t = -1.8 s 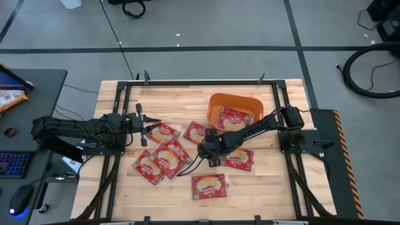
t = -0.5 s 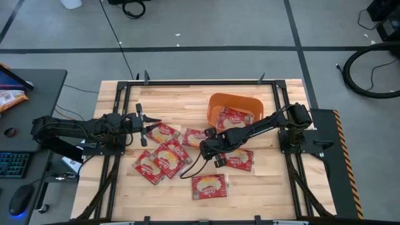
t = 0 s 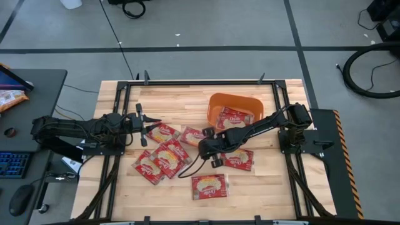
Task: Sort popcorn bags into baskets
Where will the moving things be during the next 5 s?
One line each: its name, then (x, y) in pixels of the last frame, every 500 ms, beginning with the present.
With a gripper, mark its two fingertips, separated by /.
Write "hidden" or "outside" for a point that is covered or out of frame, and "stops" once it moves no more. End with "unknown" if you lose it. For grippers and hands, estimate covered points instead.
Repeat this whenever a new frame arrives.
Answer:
red popcorn bag: (196, 139) (192, 139) (189, 139) (188, 138) (191, 139) (195, 140) (197, 142) stops
robot's right gripper: (205, 149)/(205, 149) (190, 148)/(190, 148) (187, 145)/(187, 141) (184, 147)/(185, 136) (197, 143)/(198, 133) (201, 146)/(202, 138) (203, 145)/(203, 145) (203, 142)/(203, 142) (202, 140)/(202, 140) (202, 131)/(202, 131) (210, 145)/(209, 142)

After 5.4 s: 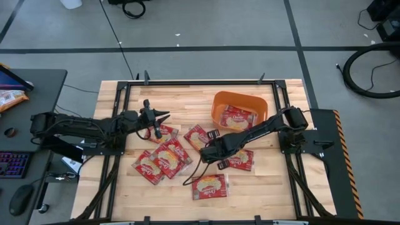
red popcorn bag: (201, 141) (201, 141) (202, 141) (208, 139) (215, 136) (220, 121) (231, 111) (235, 106) (236, 106) (236, 107) (236, 110)
robot's right gripper: (214, 153)/(212, 146) (215, 153)/(212, 145) (214, 151)/(214, 150) (212, 145)/(212, 145) (214, 126)/(214, 125) (225, 109)/(225, 109) (233, 94)/(233, 94) (231, 91)/(231, 91) (231, 92)/(231, 92) (230, 92)/(230, 91) (238, 100)/(238, 100)

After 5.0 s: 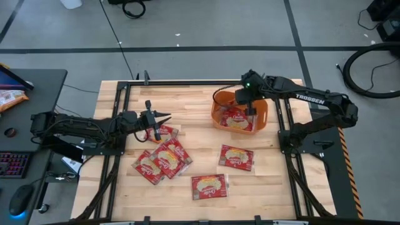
red popcorn bag: (166, 161) (166, 161) (166, 161) (166, 161) (166, 161) (166, 161) (167, 161) (168, 161) (168, 159) (173, 154) (184, 147)
robot's left gripper: (171, 114)/(172, 117) (171, 114)/(172, 117) (172, 115)/(173, 118) (170, 125)/(171, 127) (161, 159)/(160, 161) (162, 160)/(162, 164) (159, 165)/(158, 169) (159, 163)/(157, 169) (159, 160)/(158, 163) (166, 160)/(166, 161) (174, 150)/(174, 151)
robot's right gripper: (237, 99)/(237, 98) (252, 111)/(252, 110) (251, 113)/(253, 109) (226, 117)/(227, 113) (213, 121)/(213, 116) (213, 116)/(214, 111) (214, 113)/(214, 108) (214, 115)/(215, 110) (215, 119)/(215, 114) (210, 135)/(209, 129) (204, 151)/(201, 141)

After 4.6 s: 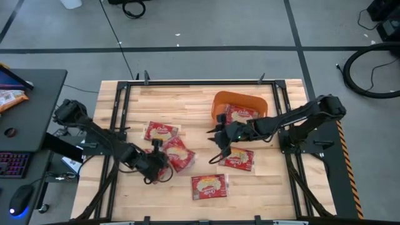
red popcorn bag: (174, 153) (187, 146) (188, 143) (194, 135) (211, 120) (229, 110) (234, 110) (236, 115) stops
robot's left gripper: (168, 158)/(168, 159) (176, 150)/(176, 151) (180, 150)/(180, 152) (177, 143)/(177, 151) (171, 143)/(171, 151) (169, 140)/(169, 146) (170, 136)/(170, 143) (170, 136)/(170, 143) (169, 124)/(169, 130) (165, 129)/(164, 135) (165, 141)/(161, 148)
robot's right gripper: (208, 138)/(207, 132) (202, 150)/(199, 139) (198, 143)/(197, 138) (205, 133)/(204, 132) (222, 116)/(222, 115) (240, 105)/(240, 104) (239, 104)/(238, 103) (261, 103)/(259, 98) (254, 107)/(254, 101) (235, 112)/(237, 107) (230, 121)/(232, 116)

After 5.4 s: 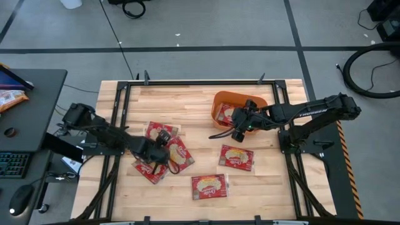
red popcorn bag: (178, 154) (180, 155) (181, 154) (182, 151) (183, 149) (186, 148) (190, 147) (193, 147) (195, 146) (197, 142) (200, 138)
robot's left gripper: (165, 142)/(161, 147) (166, 143)/(164, 147) (166, 149)/(166, 150) (173, 140)/(173, 140) (176, 138)/(176, 138) (183, 136)/(182, 136) (188, 138)/(188, 138) (192, 138)/(192, 138) (195, 137)/(195, 137) (197, 134)/(197, 134) (199, 127)/(199, 128)
robot's right gripper: (230, 122)/(232, 117) (228, 125)/(230, 120) (226, 126)/(228, 120) (216, 138)/(216, 132) (215, 142)/(215, 136) (215, 142)/(216, 136) (215, 139)/(215, 133) (213, 138)/(214, 130) (211, 138)/(211, 129) (212, 143)/(210, 135) (206, 137)/(205, 129)

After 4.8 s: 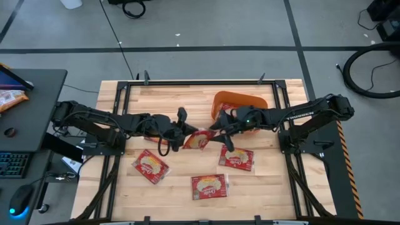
red popcorn bag: (199, 139) (202, 137) (201, 136) (216, 134) (228, 112) (240, 108) (246, 109) (244, 113) (244, 117) stops
robot's left gripper: (198, 130)/(198, 130) (200, 125)/(200, 126) (200, 125)/(200, 126) (192, 133)/(192, 140) (179, 142)/(179, 148) (176, 139)/(175, 145) (177, 137)/(175, 143) (176, 138)/(175, 144) (175, 138)/(174, 143) (166, 139)/(165, 145) (160, 140)/(158, 146)
robot's right gripper: (207, 140)/(206, 132) (206, 135)/(205, 129) (205, 130)/(205, 129) (217, 132)/(217, 130) (226, 116)/(226, 115) (240, 103)/(240, 102) (244, 109)/(244, 107) (237, 110)/(236, 106) (238, 102)/(239, 96) (223, 117)/(225, 110) (217, 128)/(218, 121)

